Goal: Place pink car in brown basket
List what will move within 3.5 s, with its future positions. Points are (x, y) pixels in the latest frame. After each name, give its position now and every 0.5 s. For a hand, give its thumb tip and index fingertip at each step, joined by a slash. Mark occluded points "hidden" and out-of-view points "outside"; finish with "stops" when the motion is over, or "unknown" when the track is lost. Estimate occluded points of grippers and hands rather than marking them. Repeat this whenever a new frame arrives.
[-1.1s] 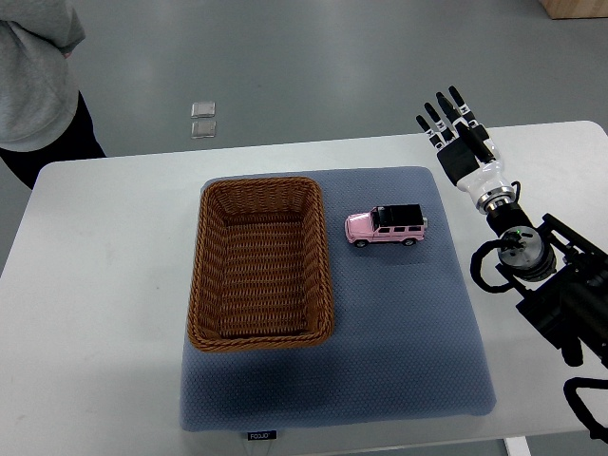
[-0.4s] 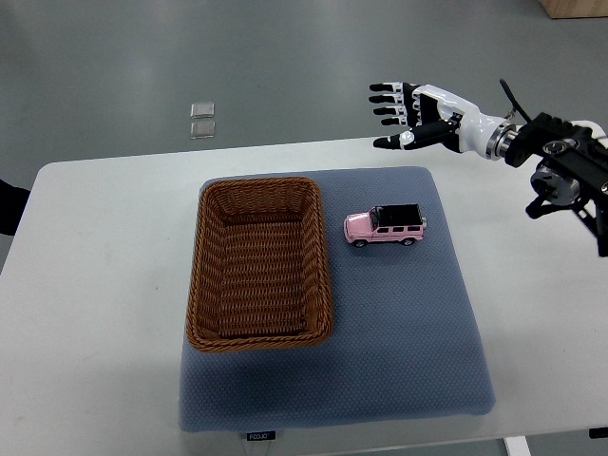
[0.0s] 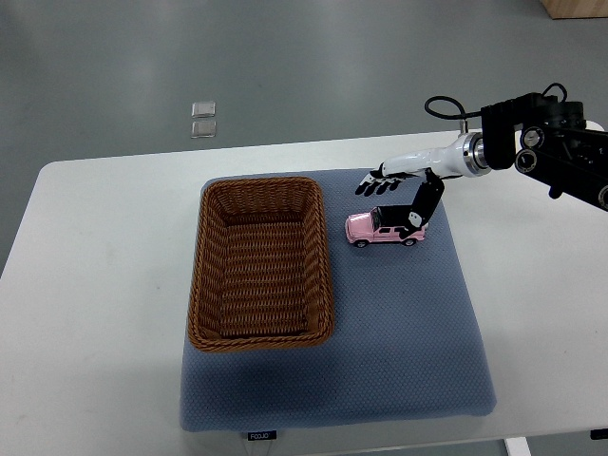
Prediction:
pink toy car: (386, 225) (386, 225) (386, 225) (346, 226) (307, 228) (268, 229) (265, 244) (263, 248)
black and white robot hand: (403, 235)/(357, 192) (402, 251)/(367, 205) (399, 238)/(375, 206) (361, 239)/(336, 206) (323, 240)/(296, 206) (286, 241)/(256, 205) (264, 194)/(237, 137) (392, 130)/(380, 85)

